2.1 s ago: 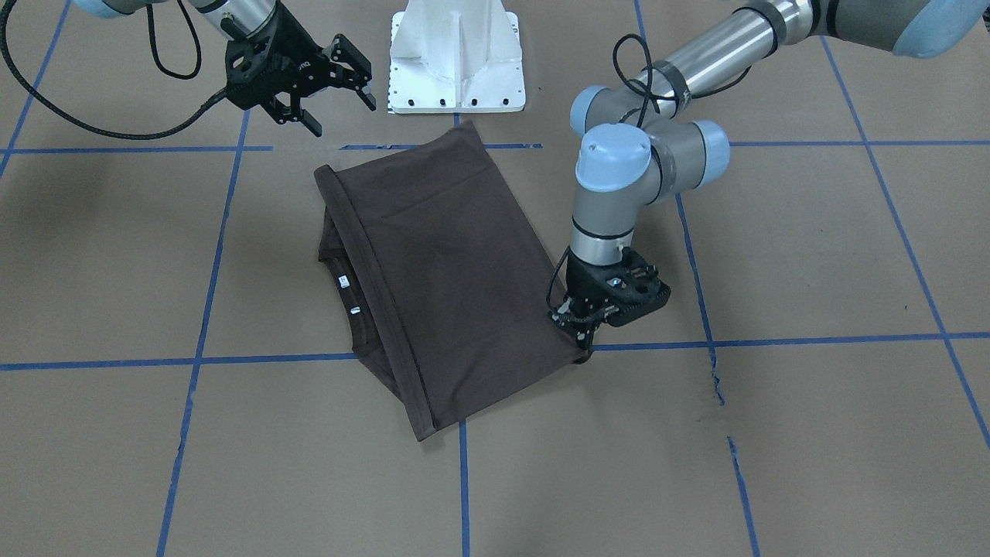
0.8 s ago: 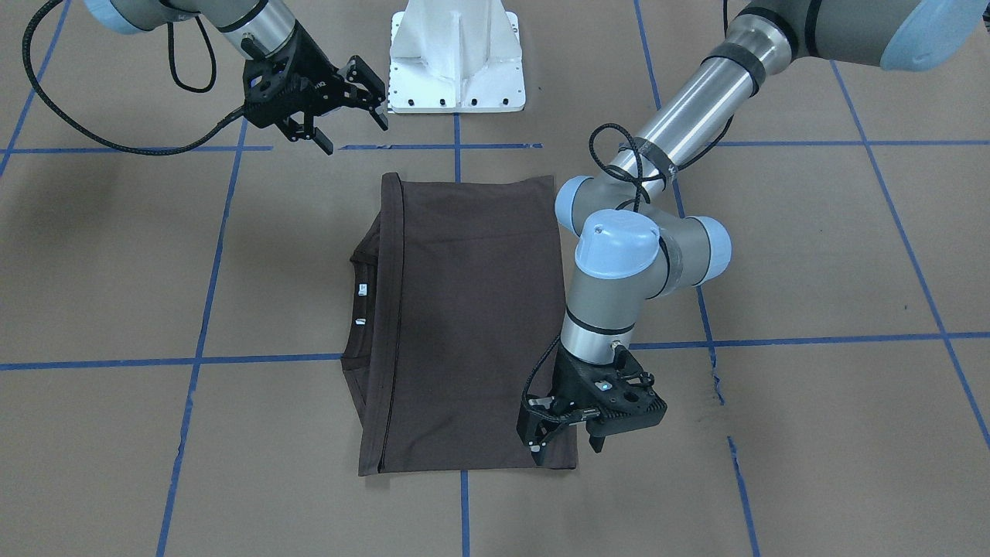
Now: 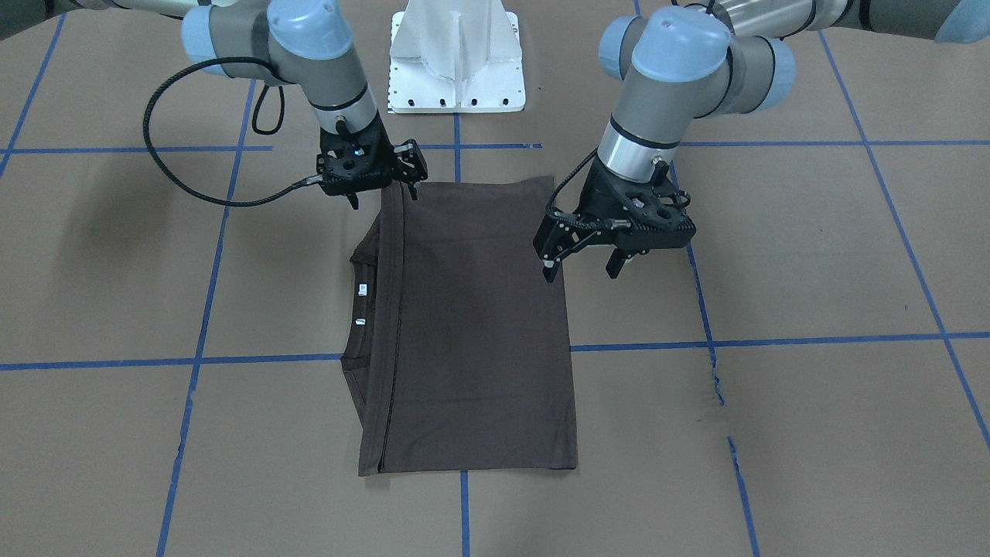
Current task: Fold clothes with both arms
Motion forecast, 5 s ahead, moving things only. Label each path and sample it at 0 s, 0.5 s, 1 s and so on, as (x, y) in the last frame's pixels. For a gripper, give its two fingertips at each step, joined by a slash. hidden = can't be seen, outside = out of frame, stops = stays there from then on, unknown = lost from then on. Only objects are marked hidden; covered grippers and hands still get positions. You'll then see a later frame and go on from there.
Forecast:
robot's left gripper: (608, 279)/(550, 282) (605, 250)/(547, 250) stops
robot's right gripper: (413, 197)/(359, 206) (428, 205)/(377, 208) (414, 200)/(364, 200) (409, 200)/(359, 199) (400, 206)/(350, 206) (379, 206)/(327, 206) (362, 200)/(309, 201) (404, 203)/(351, 208) (406, 209)/(356, 214) (397, 211)/(347, 215) (394, 210)/(344, 214)

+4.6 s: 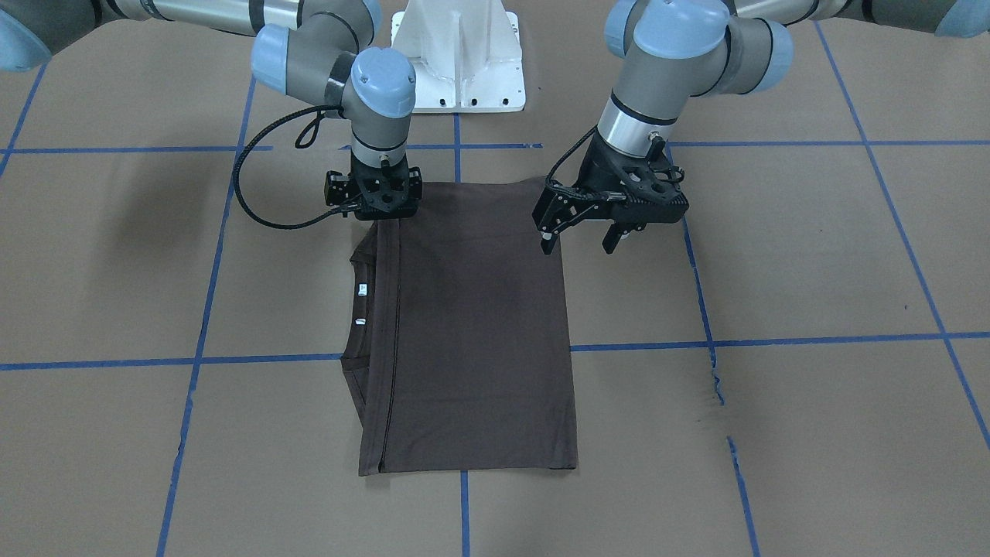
robot's right gripper: (397, 211)/(347, 215) (393, 210)/(343, 214) (383, 213)/(332, 215) (356, 214)/(305, 215) (353, 211)/(300, 214) (399, 215)/(348, 219) (404, 207)/(354, 212) (395, 213)/(344, 217) (382, 219)/(331, 222) (358, 220)/(306, 223) (349, 214)/(296, 218)

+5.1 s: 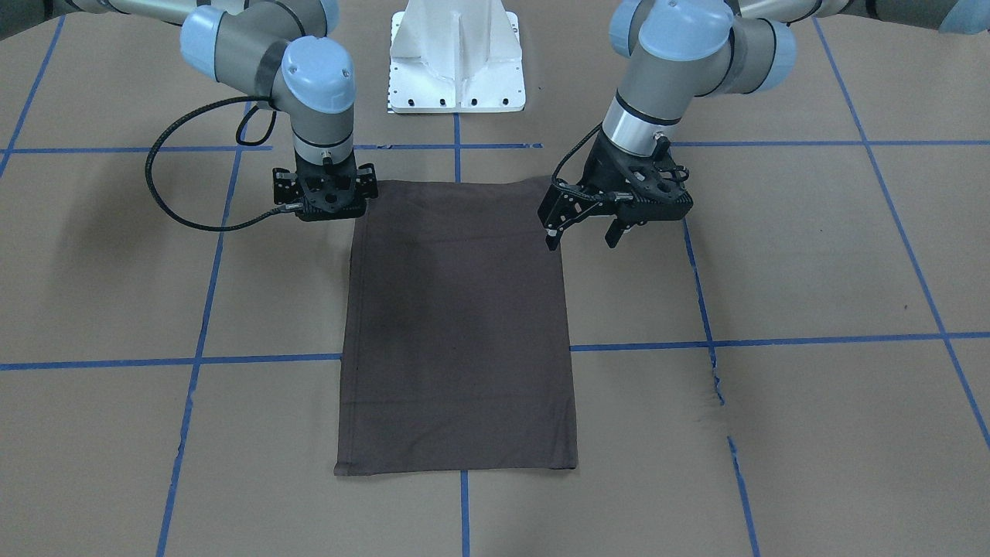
robot's left gripper: (606, 245)/(551, 247) (592, 199)/(549, 209) (567, 174)/(529, 187) (559, 173)/(523, 187) (560, 183)/(526, 197) (557, 185)/(525, 199) (554, 187)/(527, 198) (544, 191)/(533, 195) (538, 191)/(537, 191) (532, 185)/(531, 186) (529, 184)/(527, 184)
robot's right gripper: (355, 209)/(300, 213) (383, 185)/(327, 194) (397, 179)/(341, 189) (398, 179)/(342, 188) (398, 178)/(342, 188) (397, 180)/(340, 189) (394, 182)/(337, 191) (391, 184)/(334, 193) (392, 184)/(334, 192) (410, 176)/(356, 173) (418, 191)/(374, 173)

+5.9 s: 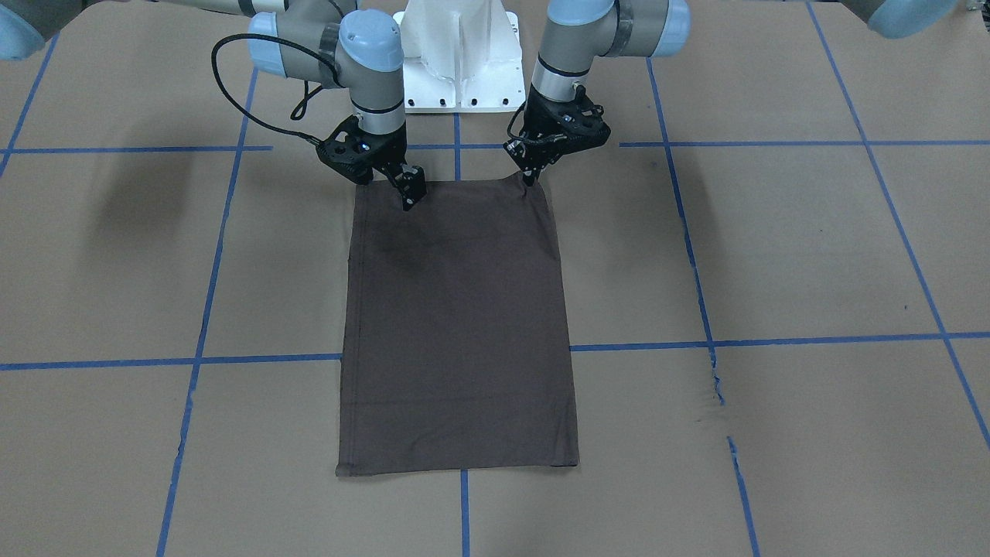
robot's right gripper: (407, 209)/(370, 185) (404, 206)/(367, 182) (405, 203)/(368, 179) (405, 201)/(372, 180) (404, 195)/(380, 180) (396, 192)/(387, 187) (402, 196)/(379, 181) stops

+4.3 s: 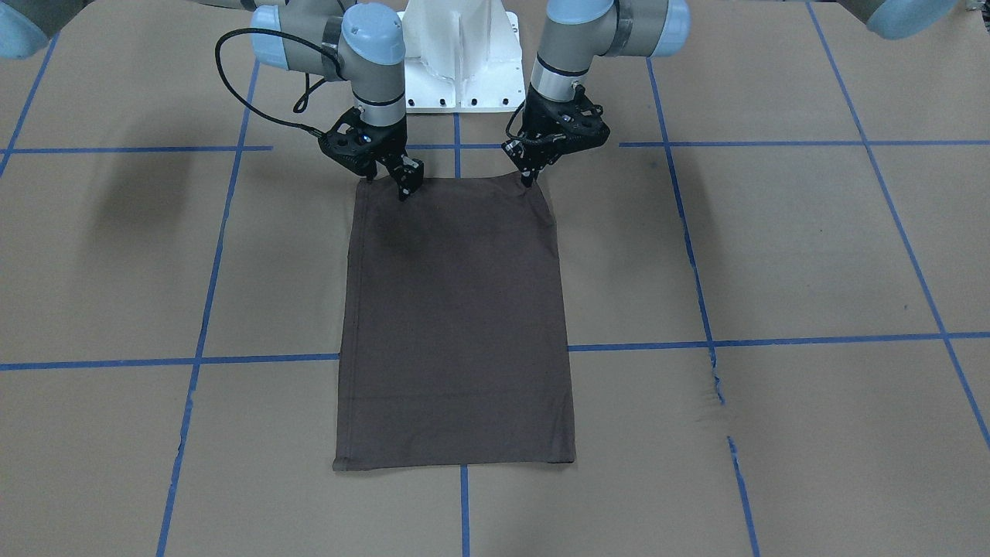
dark brown shirt: (455, 325) (454, 324) (453, 323) (452, 319) (451, 316) (455, 291) (464, 250) (469, 251) (472, 277) (475, 299) (476, 303)
robot's left gripper: (527, 186)/(526, 186) (527, 186)/(526, 186) (527, 186)/(526, 186) (527, 186)/(526, 186) (525, 184)/(524, 184) (520, 148)/(519, 148) (514, 89)/(512, 89) (529, 123)/(527, 123) (551, 211)/(549, 212) (555, 235)/(553, 235) (575, 314)/(570, 316)
robot's right gripper: (404, 199)/(372, 179) (403, 199)/(375, 181) (399, 198)/(380, 186) (392, 193)/(390, 191) (394, 191)/(392, 190) (396, 171)/(394, 170) (394, 134)/(392, 134) (404, 162)/(402, 161) (407, 251)/(405, 250) (413, 291)/(411, 290) (427, 334)/(424, 332)

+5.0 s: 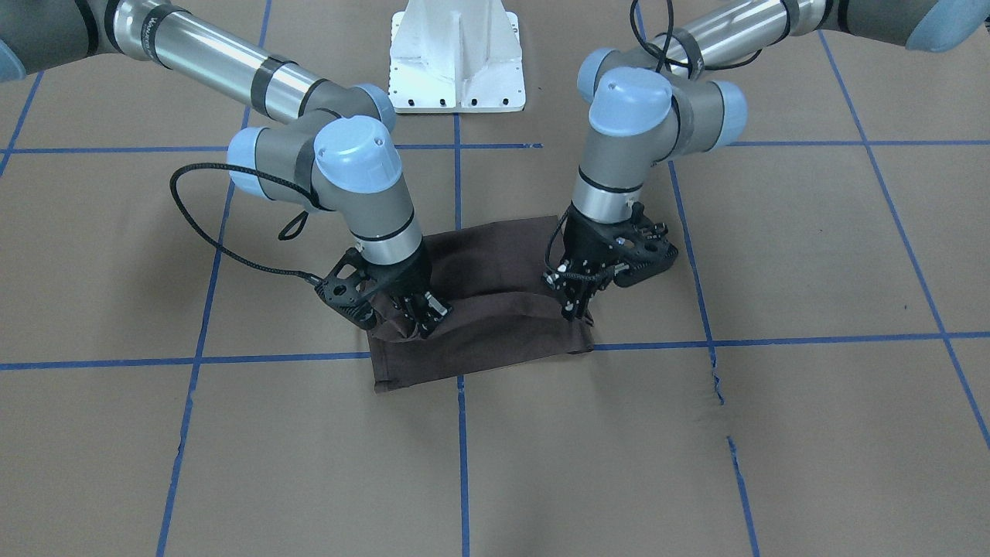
robot's left gripper: (573, 309)/(569, 311) (636, 373)/(598, 389) (659, 343)/(606, 357) (803, 310)/(742, 310) outside/(988, 275) outside outside outside outside stops
robot's right gripper: (427, 330)/(424, 329) (410, 415)/(374, 392) (315, 440)/(262, 416) (85, 407)/(23, 408) outside outside outside outside outside outside outside

